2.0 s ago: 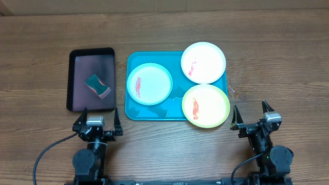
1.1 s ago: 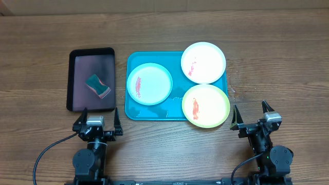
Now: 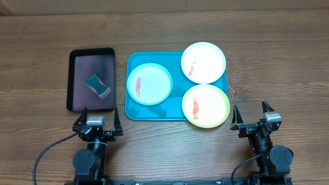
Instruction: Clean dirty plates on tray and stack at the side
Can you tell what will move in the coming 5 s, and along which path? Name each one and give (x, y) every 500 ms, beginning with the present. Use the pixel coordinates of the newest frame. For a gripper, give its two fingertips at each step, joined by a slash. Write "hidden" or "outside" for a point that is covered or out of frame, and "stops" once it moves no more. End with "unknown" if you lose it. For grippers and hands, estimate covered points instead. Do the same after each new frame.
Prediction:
robot's left gripper: (87, 109)/(115, 109) (87, 109)/(115, 109) (87, 109)/(115, 109) (86, 107)/(114, 107) (80, 109)/(112, 111) (78, 94)/(110, 92) (88, 84)/(118, 82) (88, 85)/(106, 79) (83, 97)/(95, 92) (88, 95)/(99, 90) (94, 94)/(102, 91)
robot's right gripper: (235, 105)/(263, 101) (235, 105)/(264, 100) (229, 108)/(256, 101) (229, 110)/(257, 101) (231, 93)/(259, 85) (223, 80)/(249, 75) (203, 74)/(224, 69) (179, 70)/(195, 70) (170, 80)/(182, 80) (170, 83)/(178, 83) (174, 84)/(175, 84)

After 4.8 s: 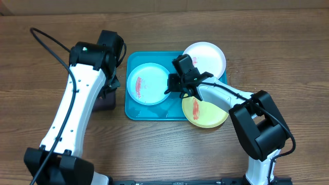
robot's left gripper: (91, 95)/(101, 90) (95, 93)/(103, 89) (94, 92)/(106, 85) (98, 85)/(112, 75) (91, 94)/(99, 86) (97, 88)/(102, 84) (111, 77)/(116, 73) (102, 89)/(106, 83) (93, 90)/(97, 85) (96, 87)/(100, 84) (96, 91)/(100, 88)

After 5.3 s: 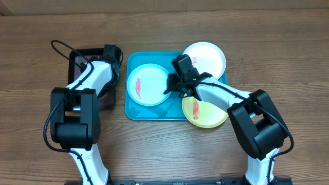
green and pink sponge: hidden (99, 84) (117, 76) (145, 78) (145, 86) (147, 93) (152, 93) (147, 94) (156, 89) (151, 97) (158, 87)
light blue plate: (149, 85) (149, 85) (151, 85) (153, 85) (154, 85) (155, 85) (155, 85) (155, 87) (155, 88) (153, 90) (153, 90)
robot's left gripper: (98, 91)/(98, 90) (94, 83)/(94, 83) (109, 75)/(109, 75) (144, 75)/(144, 75) (140, 85)/(141, 85) (152, 89)/(152, 89) (139, 91)/(140, 91) (147, 93)/(147, 93) (145, 86)/(145, 86) (154, 97)/(155, 97) (150, 84)/(150, 84)
robot's right gripper: (174, 83)/(174, 83) (173, 84)/(175, 84) (172, 86)/(174, 86) (177, 85)/(179, 86) (177, 85)/(178, 86) (177, 85)/(179, 85) (176, 86)/(176, 86) (178, 91)/(178, 91) stops

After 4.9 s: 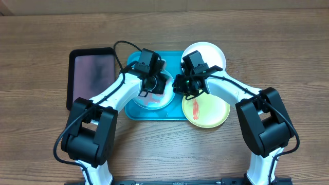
green and pink sponge: (161, 85) (145, 95) (157, 92) (143, 98) (144, 99) (144, 100) (148, 81) (148, 68) (143, 69) stops
light blue plate: (153, 89) (153, 92) (154, 88) (153, 91) (153, 92) (154, 93) (153, 91) (153, 89) (156, 88) (165, 82) (174, 69)
robot's left gripper: (158, 85)/(158, 85) (143, 96)/(143, 96) (157, 91)/(157, 91) (139, 96)/(139, 96) (158, 92)/(158, 92) (139, 100)/(139, 100) (154, 88)/(155, 88) (146, 66)/(146, 66) (140, 65)/(140, 65) stops
robot's right gripper: (177, 91)/(177, 91) (177, 91)/(177, 91) (178, 91)/(178, 91) (177, 91)/(178, 91) (178, 92)/(178, 92) (177, 93)/(177, 93) (178, 93)/(178, 93) (177, 91)/(179, 91) (176, 91)/(176, 91) (186, 89)/(186, 89) (205, 74)/(205, 74)

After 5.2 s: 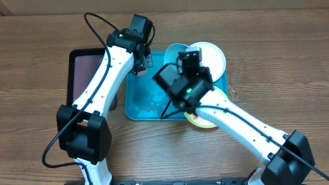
light blue plate: (178, 61) (176, 61) (201, 61) (225, 61) (249, 61) (251, 69) (253, 77) (254, 84) stops
robot's right gripper: (204, 70)/(204, 70) (197, 70)/(197, 70) (194, 74)/(194, 74) (215, 76)/(215, 76) (273, 74)/(273, 74) (277, 95)/(277, 95) (275, 91)/(284, 98) (260, 87)/(270, 94) (240, 101)/(250, 105) (230, 107)/(238, 110) (229, 109)/(233, 111)

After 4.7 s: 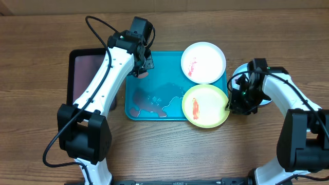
green and pink sponge: (142, 72) (142, 72) (142, 72) (142, 72) (142, 72) (142, 73) (140, 78) (140, 85) (141, 92) (147, 98) (149, 96)
yellow plate: (206, 106) (203, 106) (201, 105) (189, 104) (170, 99) (152, 90) stops
robot's left gripper: (140, 68)/(140, 68) (140, 68)/(140, 68) (140, 69)/(140, 69) (140, 69)/(140, 69) (140, 69)/(140, 69) (140, 69)/(140, 69) (138, 73)/(139, 73) (138, 80)/(138, 80) (142, 89)/(142, 89) (144, 96)/(144, 96) (148, 96)/(148, 96)
robot's right gripper: (228, 110)/(234, 112) (228, 109)/(233, 110) (224, 107)/(228, 109) (222, 110)/(222, 110) (193, 102)/(193, 102) (176, 91)/(180, 92) (175, 92)/(182, 93) (175, 93)/(176, 93) stops

